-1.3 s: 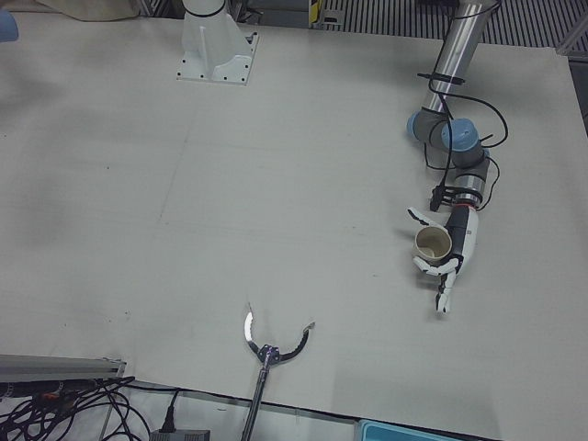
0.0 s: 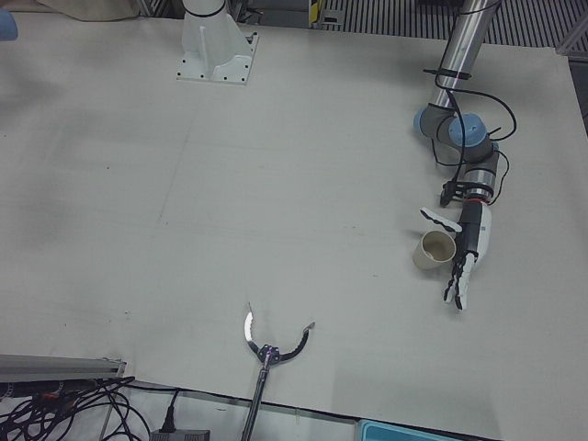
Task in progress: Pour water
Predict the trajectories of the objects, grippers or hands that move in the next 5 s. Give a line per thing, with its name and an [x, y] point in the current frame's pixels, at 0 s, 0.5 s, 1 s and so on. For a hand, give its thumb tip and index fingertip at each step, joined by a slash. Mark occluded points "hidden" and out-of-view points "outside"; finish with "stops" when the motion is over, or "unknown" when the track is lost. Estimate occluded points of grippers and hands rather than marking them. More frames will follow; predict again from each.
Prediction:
five-fingered robot hand: [422, 209]/[461, 308] [434, 207]/[479, 303] [447, 205]/[497, 298] [453, 202]/[504, 295] [455, 200]/[506, 293] [457, 198]/[509, 291] [458, 198]/[509, 291] [458, 198]/[510, 291] [458, 197]/[511, 290] stops

